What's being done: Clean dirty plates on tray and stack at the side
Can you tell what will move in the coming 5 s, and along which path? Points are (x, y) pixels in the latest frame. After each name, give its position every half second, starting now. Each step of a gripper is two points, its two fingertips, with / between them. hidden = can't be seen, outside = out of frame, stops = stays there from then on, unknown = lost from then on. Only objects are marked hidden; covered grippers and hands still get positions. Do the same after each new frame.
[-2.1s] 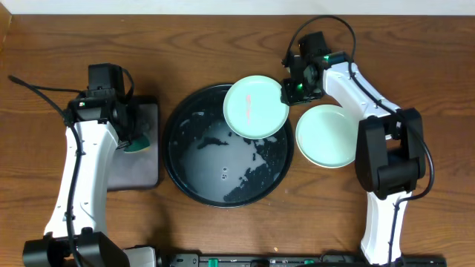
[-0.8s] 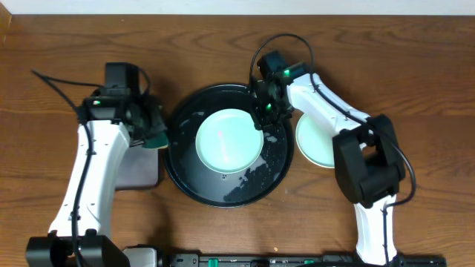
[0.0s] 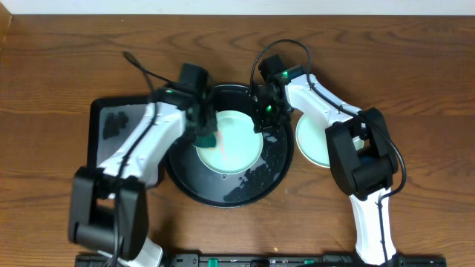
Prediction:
green and yellow sponge: (205, 136) (220, 147) (215, 150) (227, 146) (236, 144) (235, 146) (225, 146) (221, 148) (224, 138) (206, 136) (179, 125)
robot's left gripper: (202, 126)/(203, 126) (220, 140)/(222, 140) (209, 143)/(210, 143) (228, 137)/(230, 137) (216, 130)/(217, 129) (234, 144)/(236, 144) (216, 131)/(217, 131) (217, 145)/(219, 145) (223, 127)/(224, 127) (199, 129)/(200, 129) (173, 109)/(175, 109)

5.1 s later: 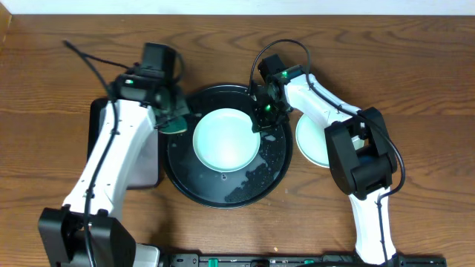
mint green plate: (226, 140) (234, 129) (238, 119) (247, 108) (256, 95) (259, 92) (254, 94) (251, 97) (260, 99) (281, 100) (321, 104)
green and yellow sponge: (173, 122) (167, 121) (166, 121) (166, 121) (166, 121) (166, 121) (166, 121) (166, 121) (166, 121) (163, 121) (155, 123)
robot's left gripper: (164, 109)/(166, 108) (157, 109)/(159, 108) (157, 109)/(159, 108) (157, 109)/(159, 108) (157, 109)/(159, 108) (157, 109)/(159, 108) (157, 109)/(159, 108) (157, 109)/(159, 108) (157, 109)/(159, 108) (155, 110)/(157, 109) (147, 112)/(148, 111)
robot's right gripper: (255, 130)/(255, 130) (263, 114)/(263, 114) (262, 104)/(262, 104) (264, 94)/(264, 94) (277, 85)/(277, 85) (281, 83)/(281, 83) (277, 86)/(277, 86) (277, 88)/(277, 88) (294, 87)/(294, 87) (318, 89)/(318, 89) (364, 110)/(364, 110)

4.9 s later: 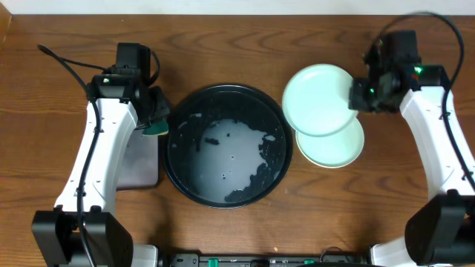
mint green plate: (320, 100) (324, 117) (327, 130) (329, 135) stops
green and yellow sponge: (155, 123) (154, 124) (146, 128) (129, 132) (124, 136) (131, 142) stops
robot's left gripper: (147, 112)/(148, 111) (147, 112)/(148, 111) (138, 118)/(139, 117) (121, 123)/(122, 122) (119, 130)/(120, 129) (120, 140)/(133, 138) (88, 112)/(118, 105) (74, 113)/(109, 103) stops
robot's right gripper: (358, 103)/(358, 103) (364, 127)/(364, 127) (355, 139)/(359, 141) (352, 129)/(368, 134) (339, 111)/(359, 115) (336, 111)/(360, 115) (347, 82)/(388, 86) (388, 75)/(443, 78) (395, 94)/(454, 96) (365, 120)/(417, 111) (344, 147)/(388, 139)

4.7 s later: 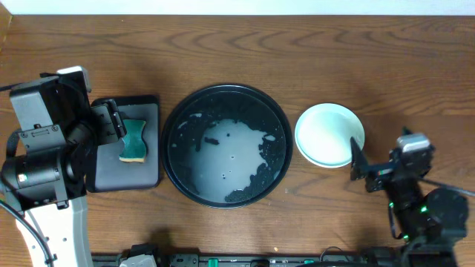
robot's left gripper: (74, 113)/(109, 104) (74, 113)/(109, 104) (74, 113)/(109, 104) (74, 113)/(109, 104) (80, 125)/(115, 116) (106, 136)/(138, 129) (118, 152)/(148, 148) stops
robot's right gripper: (352, 137)/(400, 126) (341, 152)/(382, 146) stops

